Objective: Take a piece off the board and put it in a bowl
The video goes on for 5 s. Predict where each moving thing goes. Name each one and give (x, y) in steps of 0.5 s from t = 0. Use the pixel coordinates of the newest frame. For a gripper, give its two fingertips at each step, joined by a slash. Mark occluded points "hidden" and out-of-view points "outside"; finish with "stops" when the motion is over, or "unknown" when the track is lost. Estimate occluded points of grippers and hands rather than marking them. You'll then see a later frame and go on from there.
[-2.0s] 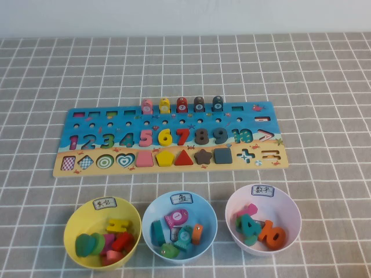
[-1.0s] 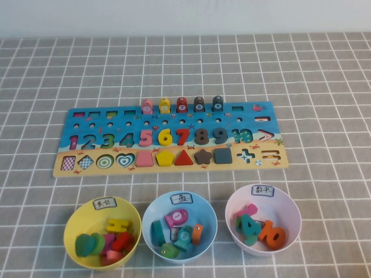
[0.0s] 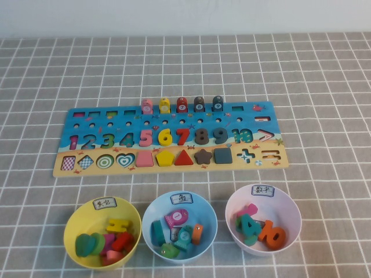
robot's right gripper: outside outside (356, 163)/(356, 163) (273, 142)/(273, 142) (240, 148)/(241, 145) (225, 161)/(226, 142) (221, 162)/(220, 143) (222, 155)/(221, 137) (224, 157)/(222, 137) (226, 161)/(224, 141) (223, 162)/(222, 142)

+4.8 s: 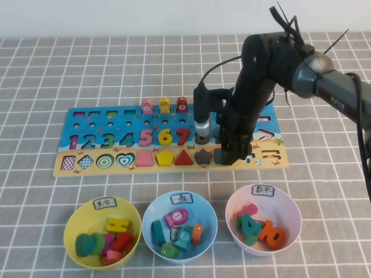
robot's right gripper: (226, 161)/(224, 141) (222, 154)/(221, 132) (227, 168)/(224, 147) (228, 169)/(225, 149) (228, 168)/(225, 148) (228, 166)/(226, 149) (228, 162)/(227, 149) (229, 156)/(228, 144) (217, 132)/(222, 119) (167, 181)/(183, 172) (109, 224)/(128, 214)

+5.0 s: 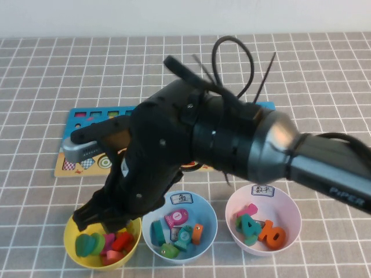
robot's right gripper: (109, 224)/(128, 214) (94, 228)/(113, 220) (103, 237)/(122, 229) (102, 241)/(127, 230) (81, 239)/(98, 230) (74, 265)/(74, 265) outside outside (346, 244)/(346, 244) outside outside

